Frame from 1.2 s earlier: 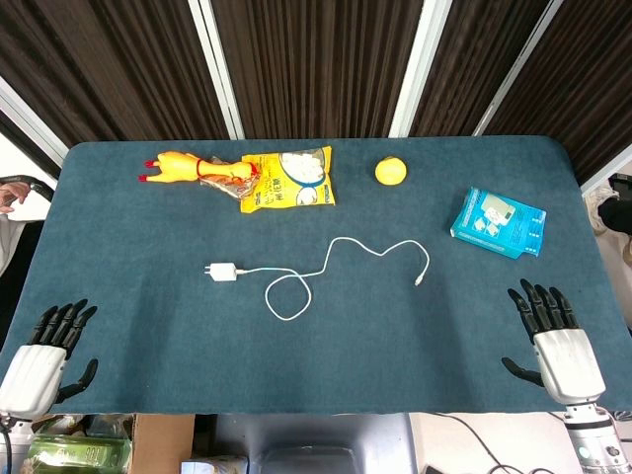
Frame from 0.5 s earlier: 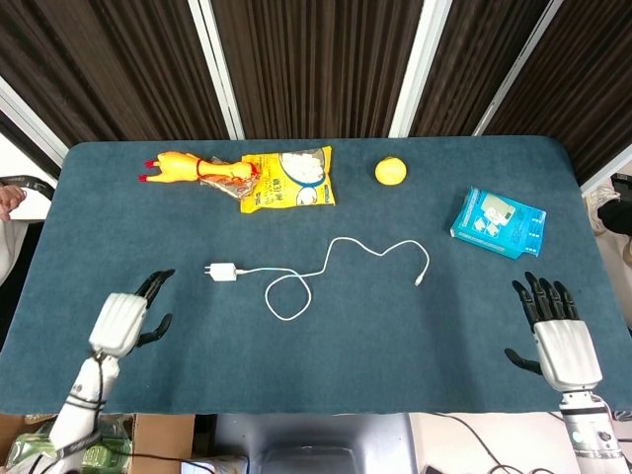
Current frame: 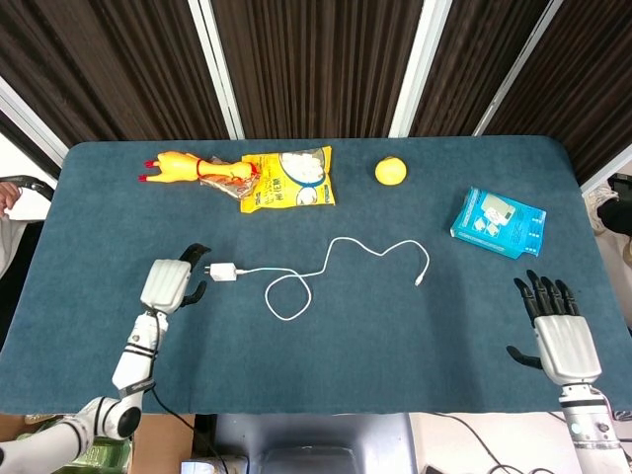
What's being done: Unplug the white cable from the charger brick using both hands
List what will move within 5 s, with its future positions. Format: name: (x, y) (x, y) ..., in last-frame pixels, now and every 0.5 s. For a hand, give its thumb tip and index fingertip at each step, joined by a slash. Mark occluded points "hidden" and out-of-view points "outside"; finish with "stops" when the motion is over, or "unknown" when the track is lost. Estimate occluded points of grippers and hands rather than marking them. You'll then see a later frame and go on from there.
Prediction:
white charger brick: (222, 272) (222, 272) (223, 271) (226, 274) (239, 274) (239, 281) (238, 285) (244, 288) (250, 291) stops
white cable: (328, 272) (328, 272) (328, 272) (329, 272) (334, 274) (334, 276) (335, 277) stops
left robot hand: (204, 282)/(209, 250) (223, 281)/(227, 255) (224, 279)/(225, 257) (229, 282)/(229, 261) (243, 282)/(241, 261) (243, 290)/(241, 268) (242, 294)/(240, 273) (248, 296)/(247, 275) (253, 299)/(253, 278) stops
right robot hand: (509, 348)/(515, 279) (510, 347)/(517, 277) (511, 347)/(518, 276) (510, 347)/(518, 277) (450, 335)/(444, 270) (368, 309)/(361, 263) (312, 293)/(307, 265) (288, 293)/(285, 272) (274, 294)/(272, 278) (270, 295)/(269, 285) (269, 295)/(269, 287)

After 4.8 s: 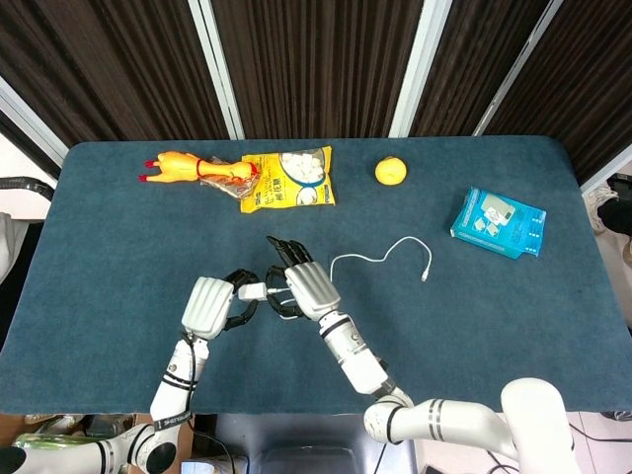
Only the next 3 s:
white charger brick: (252, 292) (252, 291) (252, 291) (243, 287) (218, 281) (207, 285) (212, 291)
white cable: (339, 278) (339, 278) (339, 278) (344, 278) (360, 278) (371, 276) (368, 273)
left robot hand: (256, 301)/(255, 279) (255, 300)/(254, 279) (254, 300)/(253, 279) (245, 296)/(244, 275) (220, 290)/(218, 269) (209, 293)/(207, 273) (209, 298)/(212, 272)
right robot hand: (270, 295)/(269, 286) (269, 294)/(269, 287) (270, 293)/(269, 286) (284, 287)/(283, 279) (322, 273)/(322, 265) (347, 269)/(342, 255) (359, 285)/(350, 247)

